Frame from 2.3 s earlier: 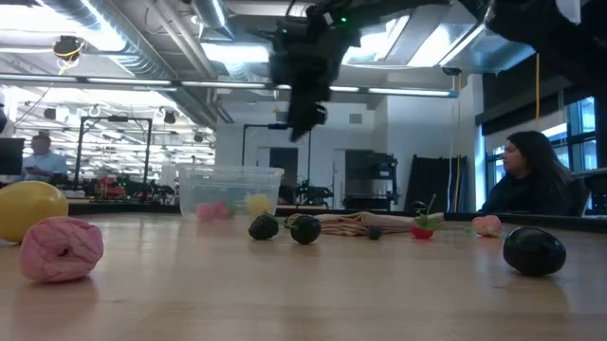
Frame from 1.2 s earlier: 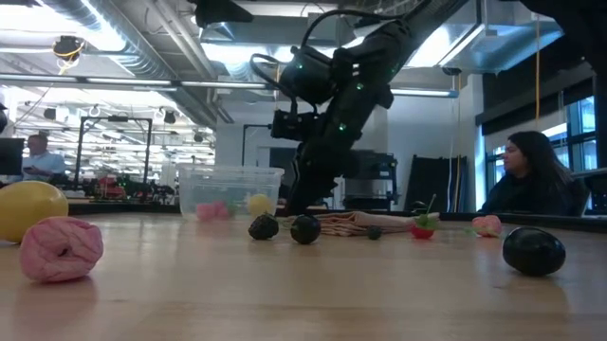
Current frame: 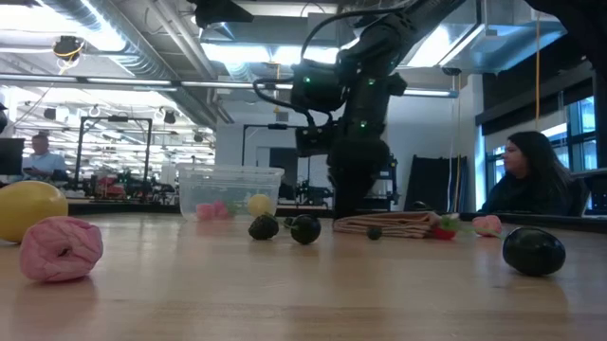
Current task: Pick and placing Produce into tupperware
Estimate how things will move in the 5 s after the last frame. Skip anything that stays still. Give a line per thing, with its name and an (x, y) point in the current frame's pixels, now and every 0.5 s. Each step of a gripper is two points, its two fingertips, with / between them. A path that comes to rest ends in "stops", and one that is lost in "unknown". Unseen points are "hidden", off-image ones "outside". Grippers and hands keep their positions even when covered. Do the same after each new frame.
folded pink cloth: (388, 224) (422, 225) (448, 225) stops
red strawberry with green stem: (445, 230) (485, 231) (500, 232) stops
pink flower bud: (487, 225) (488, 225) (503, 226) stops
robot's left gripper: (253, 19)/outside (253, 19)/outside (253, 19)/outside (253, 19)/outside (281, 41)/(279, 26) (307, 129)/(304, 124) (296, 202)/(295, 203) (292, 207)/(292, 210) (291, 192)/(292, 191) (234, 160)/(237, 157) (218, 178)/(219, 179)
robot's right gripper: (349, 242)/(348, 241) (381, 244)/(377, 243) (393, 238)/(389, 237) (325, 112)/(326, 118) (365, 29)/(366, 38) (389, 57)/(391, 67) stops

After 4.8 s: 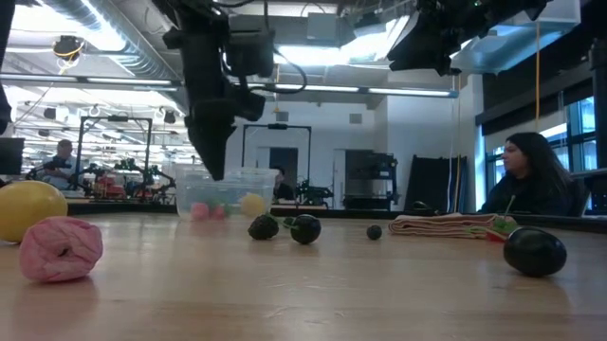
robot's left gripper: (218, 178)/(220, 177) (213, 177)/(215, 178) (221, 173)/(221, 174) (306, 125)/(308, 120) (309, 135)/(318, 115) (285, 163)/(294, 154) (292, 204)/(301, 203) (291, 230)/(299, 233) (291, 234)/(294, 235) (301, 176)/(303, 175) (227, 139)/(230, 138)
robot's right gripper: (387, 58)/(389, 68) (387, 59)/(389, 68) (388, 60)/(389, 69) (389, 62)/(391, 71) (394, 70)/(395, 78) (393, 71)/(395, 79) (393, 71)/(395, 79) (394, 72)/(395, 80) (394, 72)/(395, 80) (394, 72)/(395, 80) (386, 58)/(388, 67)

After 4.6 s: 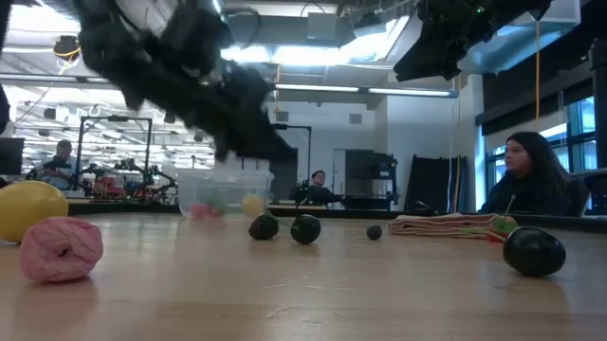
robot's left gripper: (292, 158)/(295, 157) (225, 137)/(228, 135) (216, 167)/(218, 166) (218, 182)/(226, 181) (255, 102)/(262, 98) (249, 97)/(248, 77) (262, 148)/(254, 131) (264, 158)/(262, 149) (256, 204)/(259, 205) (264, 232)/(267, 236) (263, 233)/(265, 236)
robot's right gripper: (393, 71)/(395, 79) (384, 55)/(386, 64) (383, 52)/(385, 61) (384, 54)/(386, 63) (384, 55)/(386, 64) (384, 55)/(386, 64) (383, 55)/(386, 64) (378, 72)/(382, 81) stops

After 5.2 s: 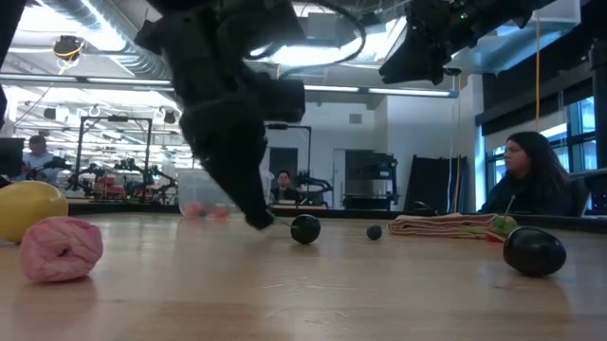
bumpy blackberry: (260, 218) (236, 113) (229, 143) (231, 191) (230, 210) stops
robot's left gripper: (263, 221)/(264, 222) (241, 107)/(246, 105) (223, 148)/(229, 147) (230, 182)/(239, 181) (249, 158)/(259, 154) (285, 94)/(289, 72) (285, 101)/(300, 70) (310, 143)/(334, 127) (293, 199)/(321, 194) (291, 220)/(320, 218) (288, 238)/(310, 239)

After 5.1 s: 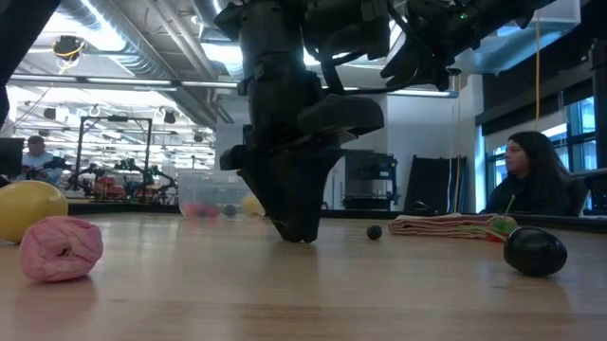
dark cherry with stem: (298, 228) (274, 187) (255, 131) (254, 149) (255, 176) (247, 194) (240, 211) stops
robot's left gripper: (287, 239)/(304, 240) (263, 223)/(271, 223) (257, 116)/(264, 114) (258, 156)/(266, 155) (254, 181)/(262, 181) (249, 177)/(259, 177) (247, 134)/(259, 135) (278, 14)/outside outside outside outside
robot's right gripper: (380, 77)/(385, 87) (382, 80)/(386, 89) (383, 81)/(387, 90) (383, 81)/(387, 90) (384, 82)/(387, 90) (384, 82)/(387, 90) (383, 80)/(386, 89) (383, 70)/(379, 81) (381, 161)/(377, 168) (381, 239)/(376, 239) (373, 243)/(370, 241)

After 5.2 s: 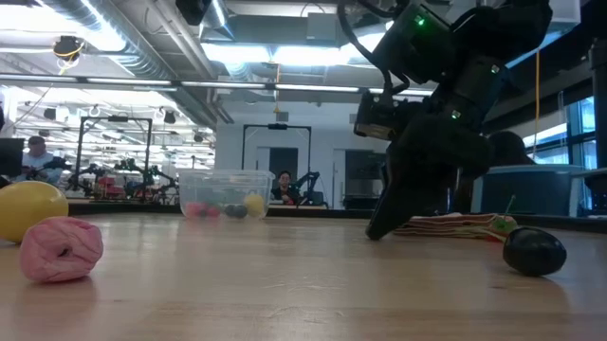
small dark blueberry: (373, 232) hidden hidden hidden hidden (254, 180) (254, 211) stops
robot's left gripper: outside outside outside outside outside outside outside outside (213, 4)/outside (146, 81)/(81, 46) (82, 169)/outside
robot's right gripper: (374, 243)/(372, 242) (364, 235)/(364, 235) (255, 82)/(257, 84) (255, 140)/(257, 141) (250, 160)/(253, 161) (251, 161)/(257, 163) (251, 112)/(258, 125) (298, 71)/(303, 87) (348, 52)/(349, 79) (357, 63)/(358, 92) (354, 68)/(357, 94)

